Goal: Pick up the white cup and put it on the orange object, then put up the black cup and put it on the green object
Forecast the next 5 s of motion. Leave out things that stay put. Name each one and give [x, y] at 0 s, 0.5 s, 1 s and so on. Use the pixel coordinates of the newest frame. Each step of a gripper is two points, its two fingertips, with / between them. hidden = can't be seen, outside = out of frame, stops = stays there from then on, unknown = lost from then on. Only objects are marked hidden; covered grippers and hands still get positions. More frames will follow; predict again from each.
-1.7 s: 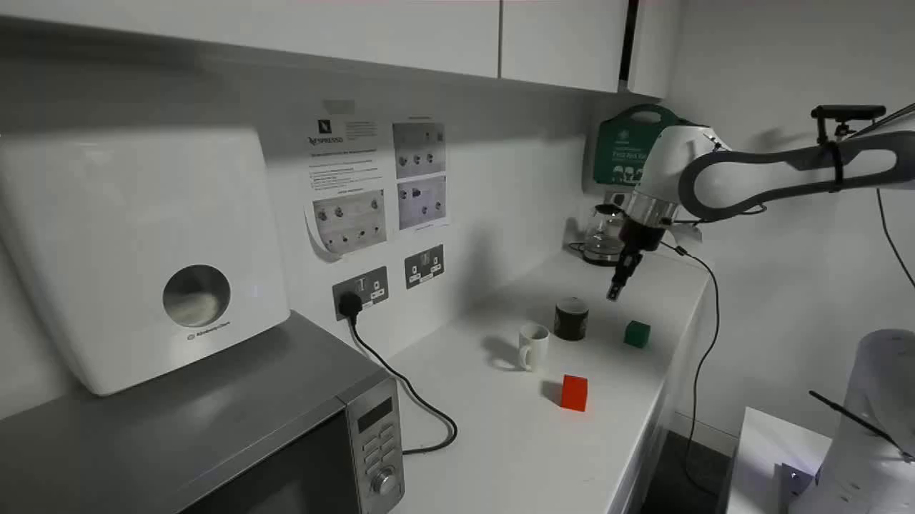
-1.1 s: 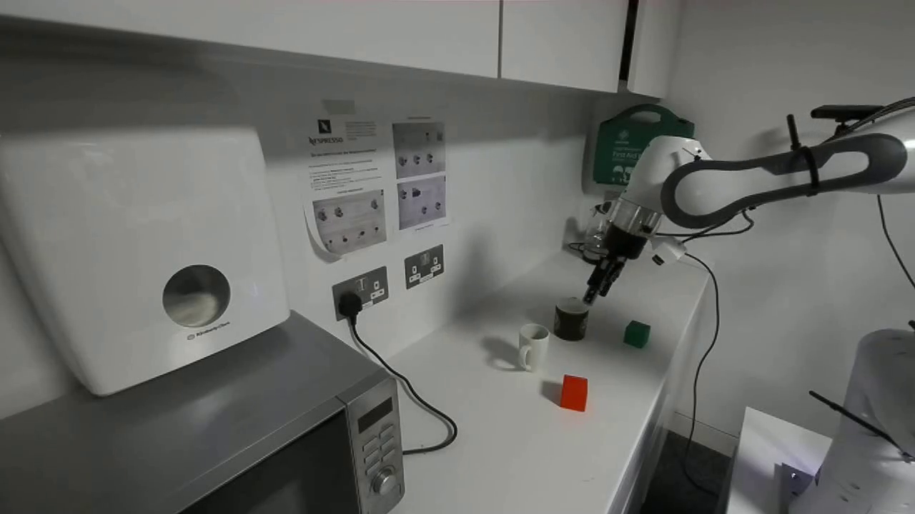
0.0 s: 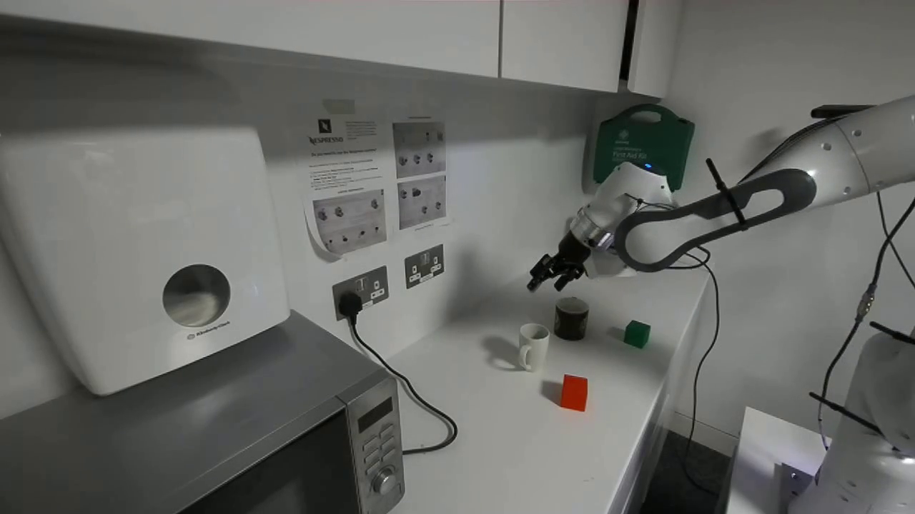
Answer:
gripper: [555, 288]/[530, 290] [554, 289]/[526, 288] [557, 301]/[527, 304] [560, 306]/[530, 311] [563, 317]/[536, 326] [566, 319]/[542, 331] [560, 321]/[537, 332] [557, 323]/[533, 333] [549, 330]/[538, 335] stops

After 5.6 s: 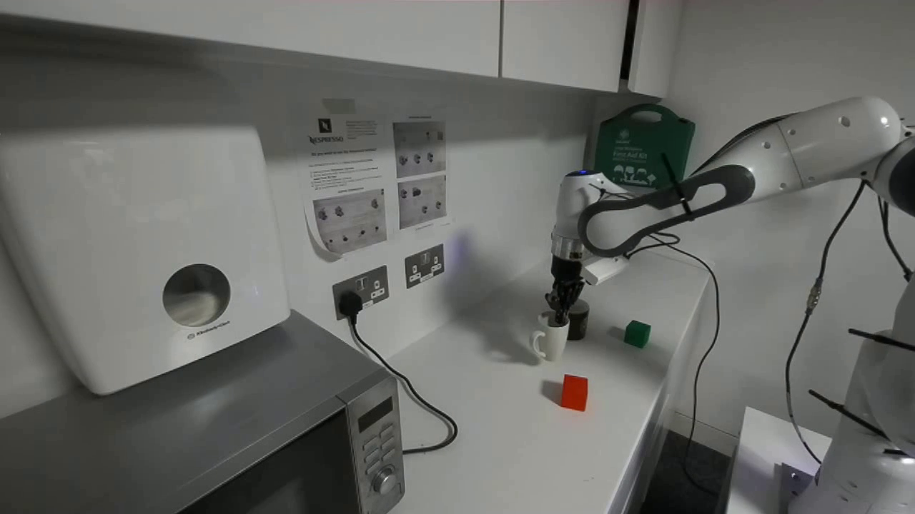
white cup: [552, 337] [566, 336] [576, 347] [580, 354] [580, 357] stops
gripper: [561, 323]/[559, 324] [575, 320]/[574, 321] [583, 328]/[582, 330] [588, 337]/[587, 338] [588, 340]/[587, 341] [588, 342]/[587, 343] stops

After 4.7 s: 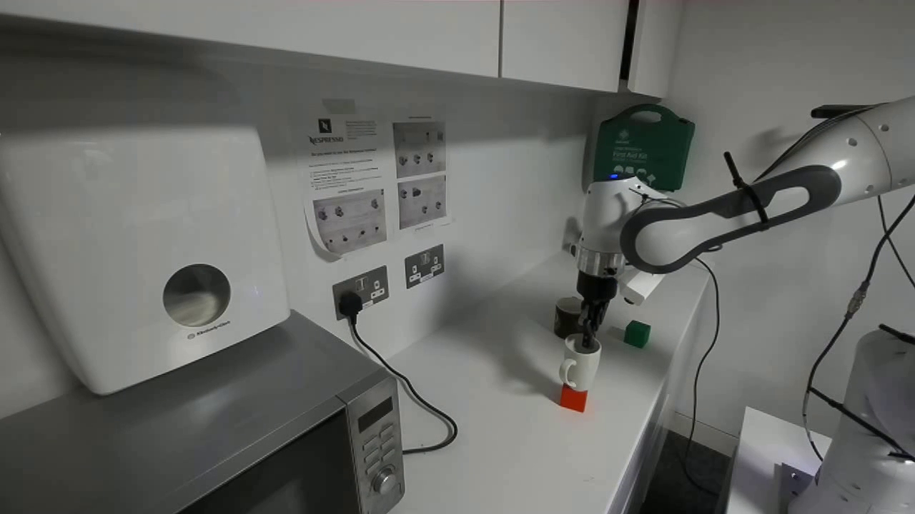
gripper: [587, 345]/[586, 347] [591, 336]/[580, 347] [593, 323]/[576, 339] [597, 298]/[579, 309] [592, 292]/[576, 305] [587, 292]/[571, 305] [587, 292]/[571, 305] [587, 292]/[571, 305] [582, 296]/[567, 309] [577, 298]/[565, 313] [578, 298]/[571, 316]

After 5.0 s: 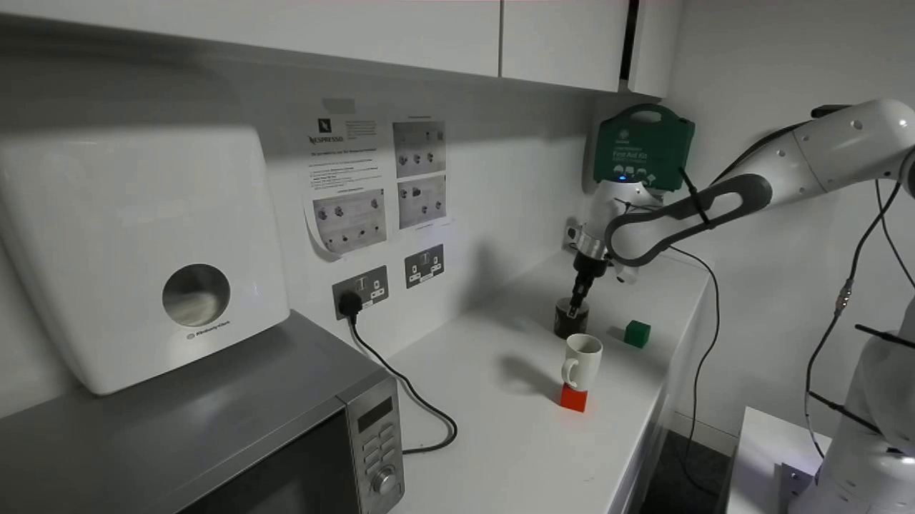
black cup: [570, 318] [570, 318] [570, 318] [570, 318] [570, 318] [570, 318] [570, 319] [568, 320] [573, 318] [584, 310] [604, 302]
gripper: [578, 298]/[571, 316] [579, 297]/[578, 317] [582, 299]/[586, 319] [577, 304]/[584, 324] [569, 307]/[579, 327] [568, 311]/[578, 331] [569, 321]/[575, 334] [573, 328]/[574, 331] [577, 328]/[578, 329] [587, 319]/[588, 321] [606, 309]/[606, 311]

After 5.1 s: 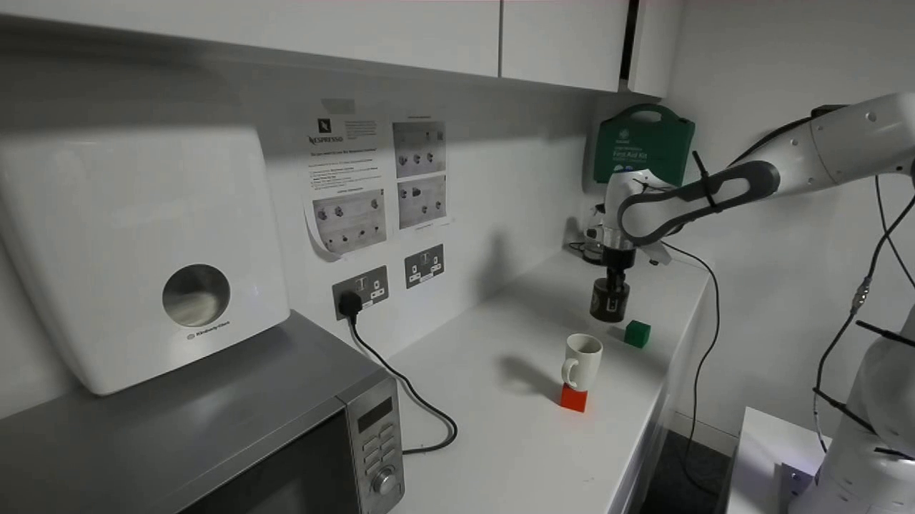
black cup: [609, 300] [622, 304] [635, 308] stops
gripper: [611, 308]/[611, 310] [623, 310]/[623, 311] [634, 316]/[633, 318] stops

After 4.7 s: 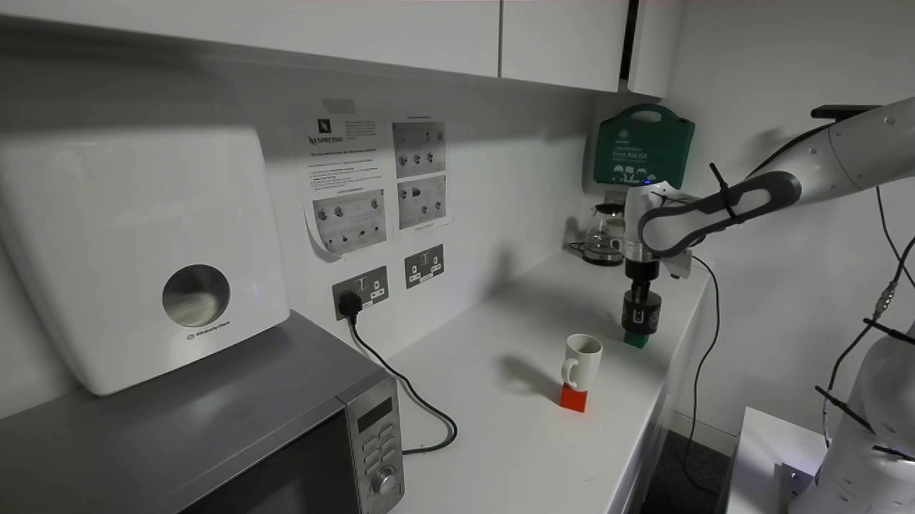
gripper: [639, 319]/[639, 321] [638, 320]/[638, 322] [638, 319]/[637, 324] [639, 317]/[637, 325] [640, 309]/[636, 325] [642, 303]/[637, 319] [652, 291]/[645, 305] [667, 277]/[656, 289] [679, 265]/[665, 272] [697, 260]/[682, 266] [699, 262]/[684, 268]

